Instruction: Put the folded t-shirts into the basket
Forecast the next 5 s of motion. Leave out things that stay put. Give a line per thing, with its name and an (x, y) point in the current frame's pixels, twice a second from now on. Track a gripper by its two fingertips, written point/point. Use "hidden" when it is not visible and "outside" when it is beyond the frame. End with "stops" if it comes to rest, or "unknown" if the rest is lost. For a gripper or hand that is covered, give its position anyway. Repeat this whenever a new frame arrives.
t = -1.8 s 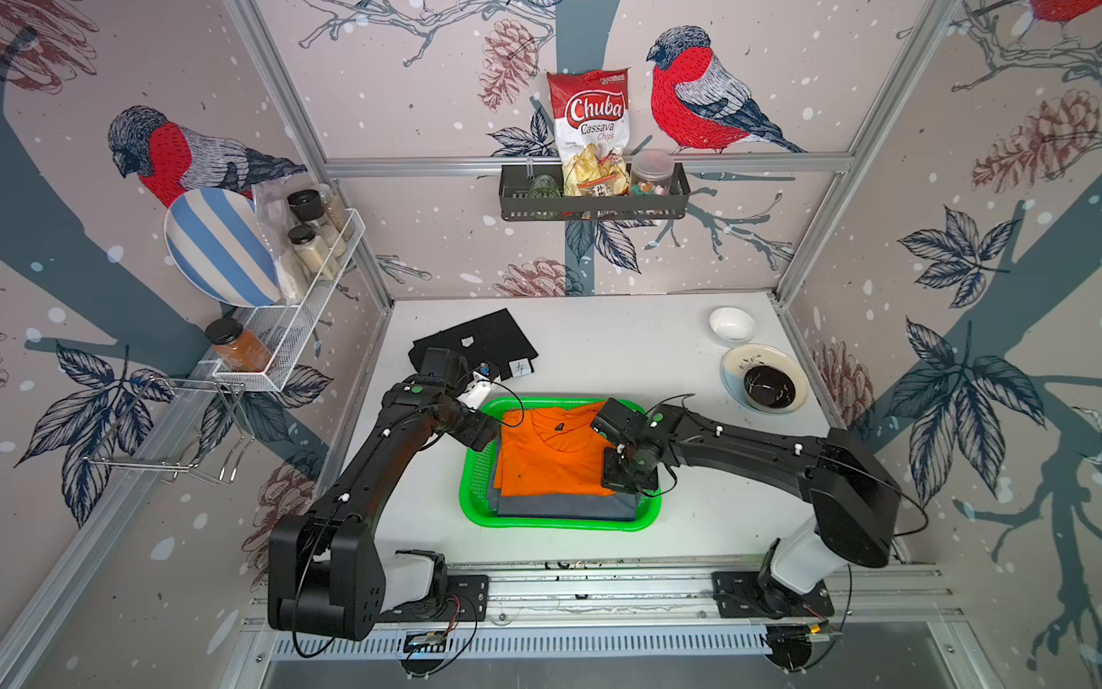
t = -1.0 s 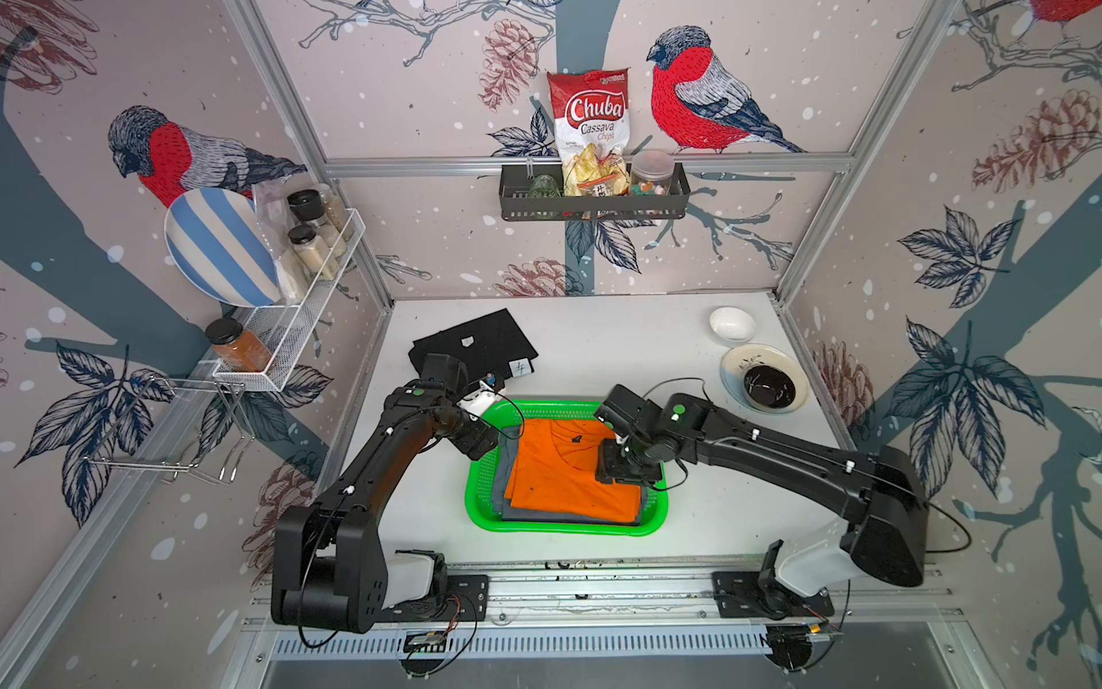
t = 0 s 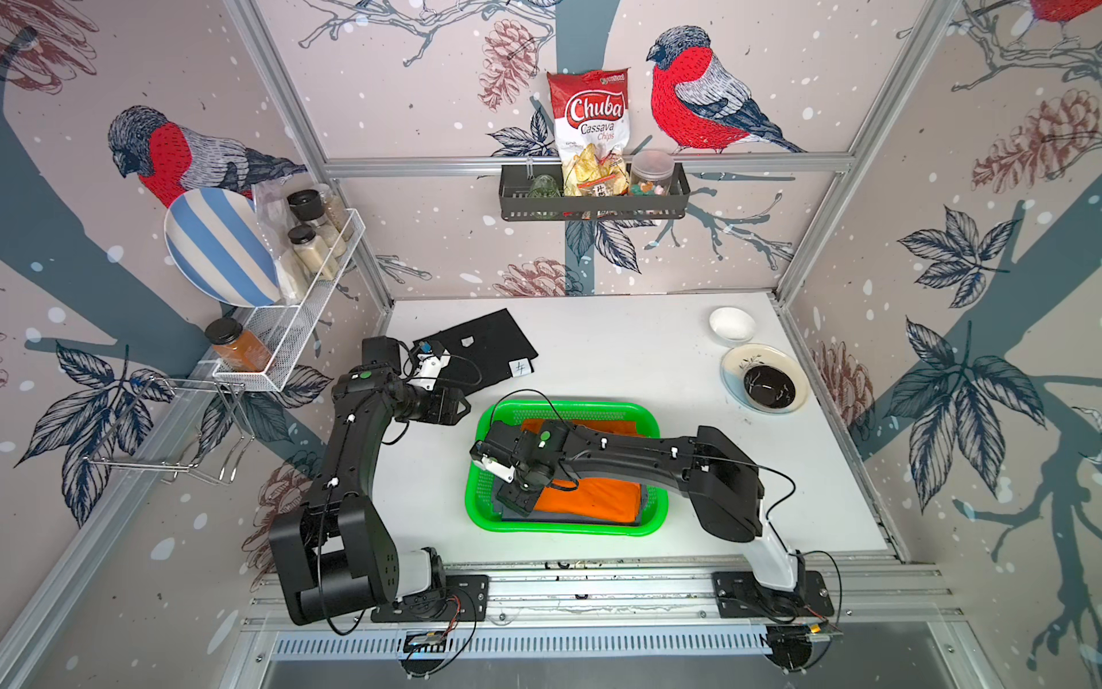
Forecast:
orange folded t-shirt: (575, 470) (575, 470) (569, 475) (567, 477) (567, 477) (567, 477) (567, 477) (567, 477) (568, 486) stops
black folded t-shirt: (475, 355) (475, 355) (475, 355) (475, 355) (475, 355) (475, 355) (475, 355) (519, 362) (552, 370) (568, 376) (568, 376)
robot's left gripper: (437, 404)/(468, 408) (431, 406)/(464, 408) (431, 407)/(463, 409) (429, 386)/(463, 390) (422, 368)/(456, 369) (418, 377)/(453, 377) (430, 381)/(462, 381) (431, 375)/(464, 375) (468, 355)/(498, 361) (499, 344)/(526, 349) (510, 353)/(535, 354)
robot's right gripper: (509, 508)/(523, 482) (519, 504)/(521, 499) (512, 506)/(513, 505) (514, 460)/(528, 440) (562, 358)/(583, 354) (524, 350)/(539, 350) (512, 351)/(519, 354) (562, 366)/(568, 369) (607, 391)/(619, 400) (612, 341)/(631, 348) (608, 353)/(627, 357)

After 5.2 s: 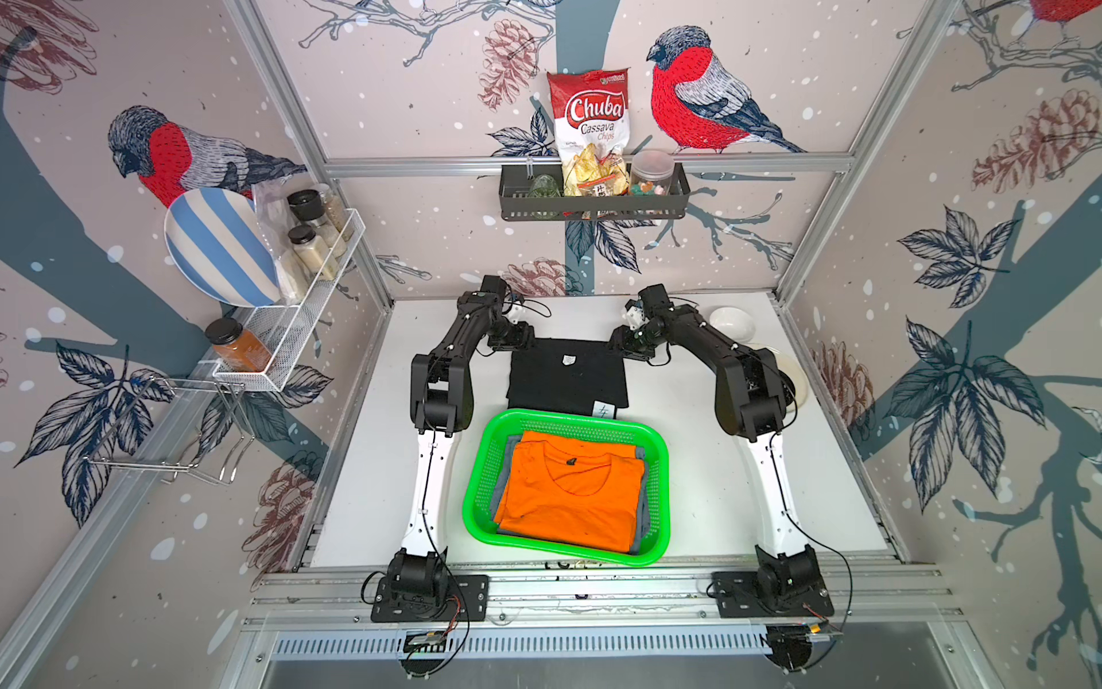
orange folded t-shirt: (570, 493) (570, 493) (570, 493) (570, 493) hidden hidden (570, 493) (570, 493) (570, 493) (581, 448) (594, 393)
black folded t-shirt: (568, 376) (574, 368) (579, 360) (564, 377) (560, 420) (567, 476) (571, 485) (568, 484) (567, 484) (577, 442) (591, 389)
green plastic basket: (567, 487) (567, 487) (567, 487) (567, 487) (567, 487) (567, 487) (567, 487) (567, 487) (567, 487) (577, 444) (591, 389)
robot's left gripper: (518, 349)/(537, 349) (533, 351)/(534, 351) (537, 344)/(539, 344) (525, 321)/(527, 321) (502, 402)/(504, 403) (509, 443)/(511, 443) (521, 437)/(523, 437) (503, 400)/(531, 409) (464, 407)/(496, 419) (436, 407)/(473, 417) (430, 416)/(467, 423)
robot's right gripper: (604, 353)/(620, 357) (612, 354)/(613, 354) (613, 327)/(614, 328) (613, 319)/(614, 319) (603, 441)/(604, 441) (630, 463)/(631, 463) (642, 454)/(643, 454) (652, 429)/(675, 435) (647, 466)/(672, 470) (692, 447)/(704, 451) (666, 372)/(671, 374)

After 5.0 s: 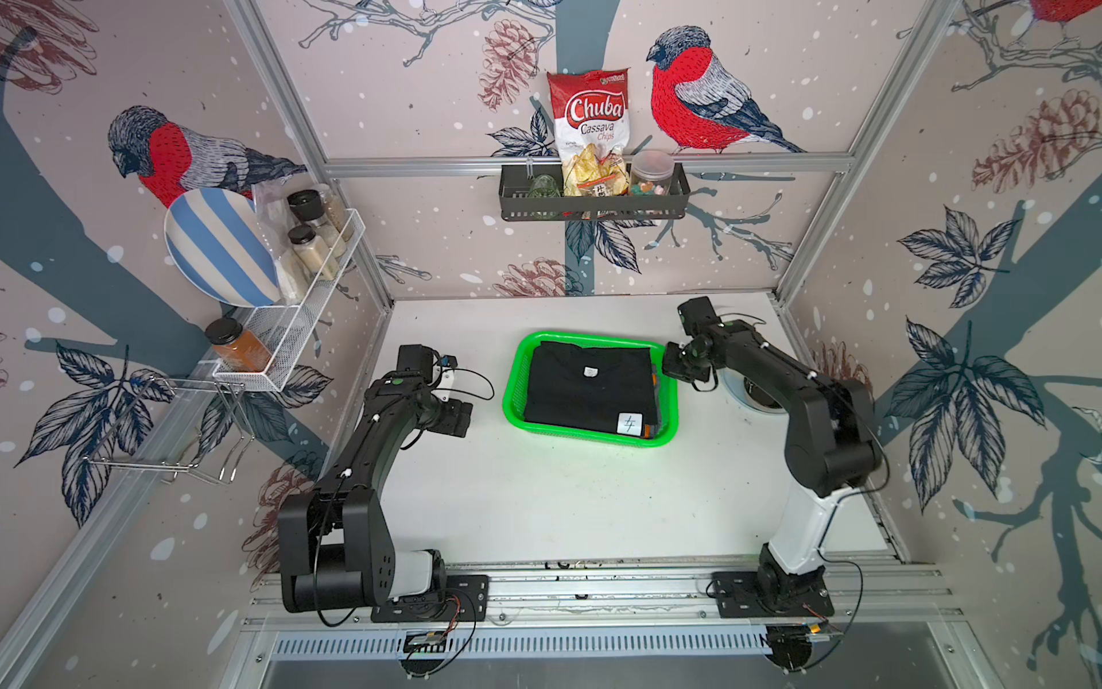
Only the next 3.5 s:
orange folded t-shirt: (594, 393) (589, 379) (585, 369) stops
black folded t-shirt: (591, 389) (585, 376) (580, 365) stops
green plastic basket: (591, 389) (587, 377) (584, 367) stops
robot's left gripper: (430, 416)/(467, 423) (438, 428)/(477, 434) (453, 409)/(493, 417) (430, 400)/(472, 399) (421, 394)/(463, 388) stops
robot's right gripper: (666, 372)/(671, 374) (651, 303)/(669, 308) (704, 341)/(749, 349) (733, 419)/(781, 429) (727, 414)/(774, 419) (723, 394)/(766, 401) (727, 380)/(769, 389) (726, 382)/(768, 391)

